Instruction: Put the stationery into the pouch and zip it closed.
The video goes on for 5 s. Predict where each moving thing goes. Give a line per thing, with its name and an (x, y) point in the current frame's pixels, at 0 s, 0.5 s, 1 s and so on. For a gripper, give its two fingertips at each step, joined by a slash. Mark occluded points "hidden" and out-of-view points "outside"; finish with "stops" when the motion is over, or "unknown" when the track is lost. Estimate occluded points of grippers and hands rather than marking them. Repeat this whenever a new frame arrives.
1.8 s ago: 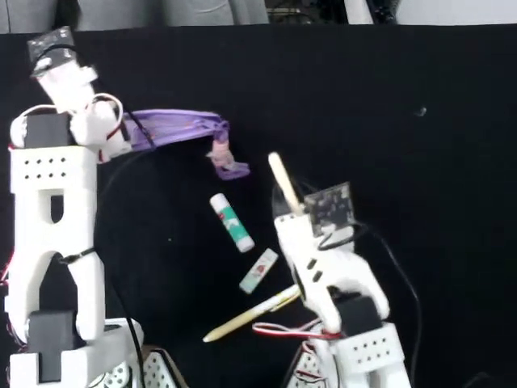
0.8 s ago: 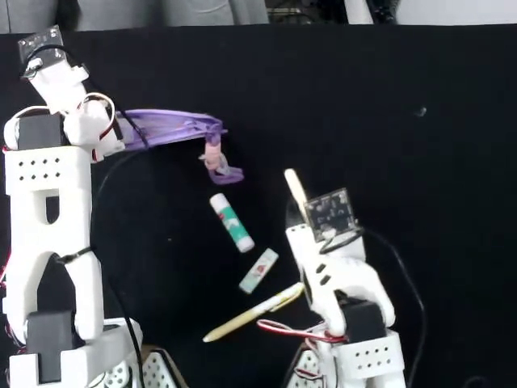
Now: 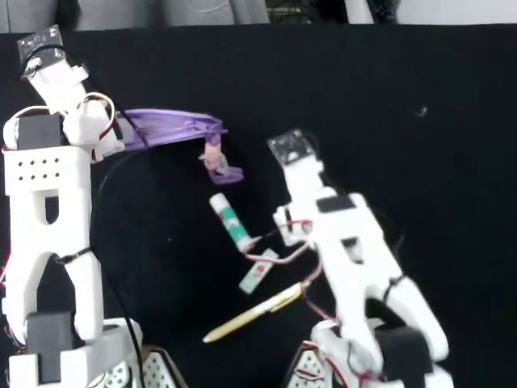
cream pen: hidden (308, 246) hidden (281, 199) (248, 130) (214, 61) (186, 36) (167, 74) (153, 117) hidden hidden
right gripper: (298, 232)/(309, 227) (301, 242)/(312, 237) (292, 226)/(302, 221) (271, 191)/(283, 186) (234, 119)/(249, 115) (196, 47)/(215, 43) (166, 19)/(186, 14) (147, 57)/(165, 48) (129, 108)/(145, 93) (167, 111)/(192, 94) (207, 167)/(222, 146)

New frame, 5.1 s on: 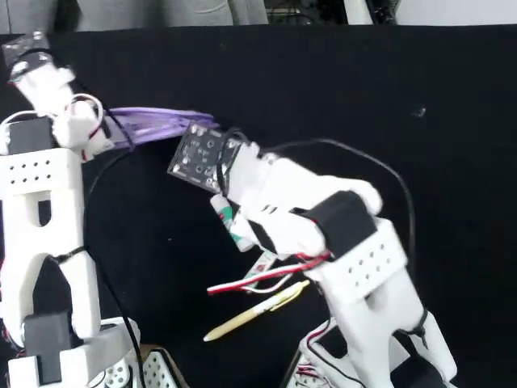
purple mesh zipper pouch: (157, 129) (138, 123) (117, 110) (80, 102) (53, 98) (53, 98) (74, 96) (153, 103) (200, 112) (227, 122) (229, 124)
cream pen: hidden hidden hidden hidden hidden hidden (76, 98) (148, 108) (193, 118) (219, 127) (224, 129)
yellow ballpoint pen: (256, 311) (256, 311) (256, 311) (256, 311) (256, 312) (253, 317) (257, 238) (278, 142) (277, 102) (263, 101) (254, 96)
left gripper: (106, 133)/(108, 139) (91, 129)/(94, 136) (71, 117)/(73, 124) (37, 114)/(41, 120) (15, 114)/(19, 120) (15, 114)/(19, 120) (37, 108)/(40, 114) (114, 110)/(116, 117) (160, 115)/(161, 121) (186, 120)/(186, 127) (191, 121)/(191, 128)
right gripper: (215, 181)/(227, 159) (246, 273)/(254, 247) (252, 304)/(253, 279) (250, 324)/(243, 300) (246, 327)/(241, 307) (245, 323)/(242, 313) (249, 242)/(253, 231) (267, 142)/(280, 134) (266, 102)/(287, 95) (252, 103)/(280, 95) (244, 97)/(267, 90)

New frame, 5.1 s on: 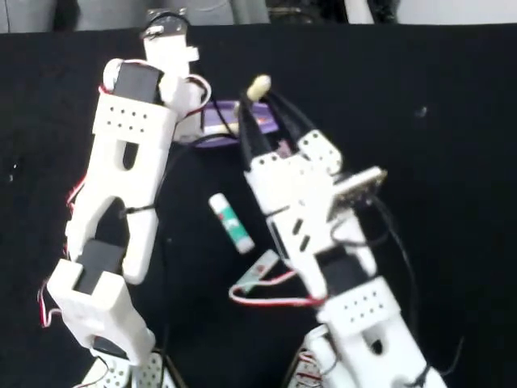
purple mesh zipper pouch: (229, 124) (214, 119) (200, 115) (136, 107) (101, 107) (97, 108) (97, 108) (161, 108) (193, 111) (212, 114) (232, 118)
green and white glue stick: (232, 222) (232, 222) (232, 222) (232, 222) hidden (232, 226) (236, 224) (279, 170) (281, 137) (269, 112) (258, 87)
left gripper: (191, 121)/(191, 128) (171, 115)/(172, 121) (152, 108)/(152, 115) (88, 105)/(90, 112) (53, 109)/(55, 116) (48, 110)/(51, 116) (49, 110)/(52, 116) (111, 104)/(113, 111) (145, 106)/(146, 112) (167, 110)/(168, 116) (190, 114)/(190, 120)
right gripper: (242, 96)/(264, 89) (257, 90)/(290, 82) (272, 84)/(316, 74) (267, 155)/(302, 139) (236, 209)/(263, 191) (223, 225)/(244, 211) (227, 224)/(243, 215) (271, 164)/(289, 160) (270, 130)/(292, 126) (257, 106)/(282, 101) (244, 82)/(271, 75)

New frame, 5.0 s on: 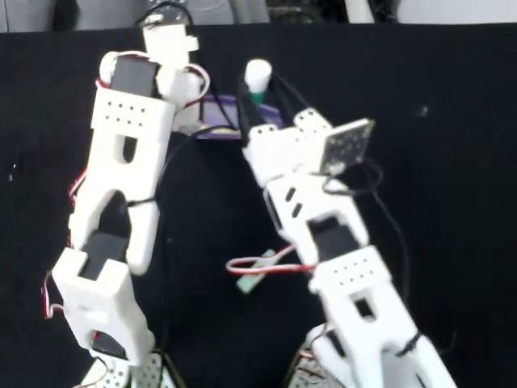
purple mesh zipper pouch: (232, 118) (228, 114) (206, 111) (168, 105) (142, 102) (109, 99) (109, 99) (122, 97) (150, 101) (189, 106) (229, 112)
green and white glue stick: (258, 87) (231, 100) (182, 115) (144, 107) (118, 102) (82, 100) (82, 100) (94, 104) (122, 109) (161, 115) (200, 121)
pale green eraser: (258, 271) (258, 271) (258, 271) (258, 271) (258, 271) (257, 271) (262, 276) (259, 253) (255, 211) (249, 156) (243, 100)
left gripper: (190, 114)/(190, 120) (183, 111)/(183, 117) (158, 105)/(158, 112) (119, 97)/(120, 104) (92, 96)/(94, 102) (59, 97)/(61, 103) (59, 97)/(61, 103) (75, 98)/(77, 104) (105, 101)/(107, 108) (145, 107)/(146, 113) (185, 112)/(185, 119)
right gripper: (244, 82)/(271, 75) (244, 82)/(277, 73) (259, 111)/(297, 96) (261, 197)/(285, 173) (258, 263)/(265, 235) (257, 282)/(257, 255) (263, 284)/(257, 268) (258, 261)/(257, 245) (250, 217)/(256, 201) (239, 158)/(254, 143) (229, 99)/(252, 86)

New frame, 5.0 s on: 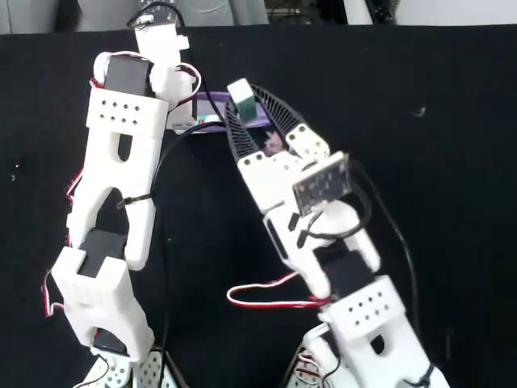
purple mesh zipper pouch: (229, 112) (230, 110) (230, 107) (230, 108) (230, 111) (230, 112) (230, 112) (230, 112) (229, 108) (224, 115) (236, 127)
green and white glue stick: (200, 121) (200, 121) (200, 119) (201, 119) (202, 120) (202, 120) (202, 120) (202, 120) (200, 117) (200, 121) (224, 137)
pale green eraser: (243, 100) (241, 90) (238, 85) hidden (220, 116) (220, 116) (220, 116) (220, 116) (220, 112) hidden hidden
left gripper: (185, 112)/(185, 119) (185, 112)/(185, 119) (186, 112)/(186, 119) (186, 112)/(186, 119) (185, 112)/(185, 119) (185, 112)/(185, 119) (185, 112)/(185, 119) (185, 112)/(185, 119) (183, 107)/(195, 97) (153, 79)/(173, 53) (132, 65)/(151, 38)
right gripper: (229, 99)/(252, 86) (227, 87)/(250, 77) (226, 83)/(248, 73) (238, 89)/(282, 70) (285, 109)/(328, 98) (280, 133)/(318, 123) (272, 138)/(307, 126) (271, 131)/(295, 123) (271, 125)/(288, 121) (272, 101)/(290, 97) (280, 85)/(299, 80)

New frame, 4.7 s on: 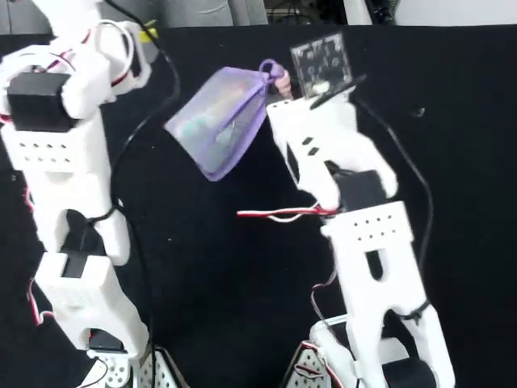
purple mesh zipper pouch: (221, 121) (245, 131) (269, 140) (267, 151) (254, 161) (259, 170) (258, 190) (262, 203) (269, 217) (277, 230) (285, 232)
green and white glue stick: (200, 125) (240, 144) (281, 163) hidden hidden hidden hidden hidden hidden hidden hidden
left gripper: (134, 63)/(154, 34) (131, 67)/(149, 40) (128, 71)/(144, 46) (128, 79)/(143, 55) (128, 94)/(144, 73) (127, 127)/(148, 117) (136, 153)/(156, 161) (144, 172)/(165, 204) (159, 190)/(179, 234) (184, 210)/(204, 244) (197, 228)/(216, 256)
right gripper: (272, 86)/(291, 82) (285, 84)/(304, 79) (298, 82)/(318, 77) (282, 111)/(300, 103) (254, 157)/(271, 145) (260, 186)/(276, 174) (258, 215)/(273, 201) (257, 223)/(270, 209) (254, 235)/(266, 221) (248, 254)/(258, 238) (248, 255)/(256, 239)

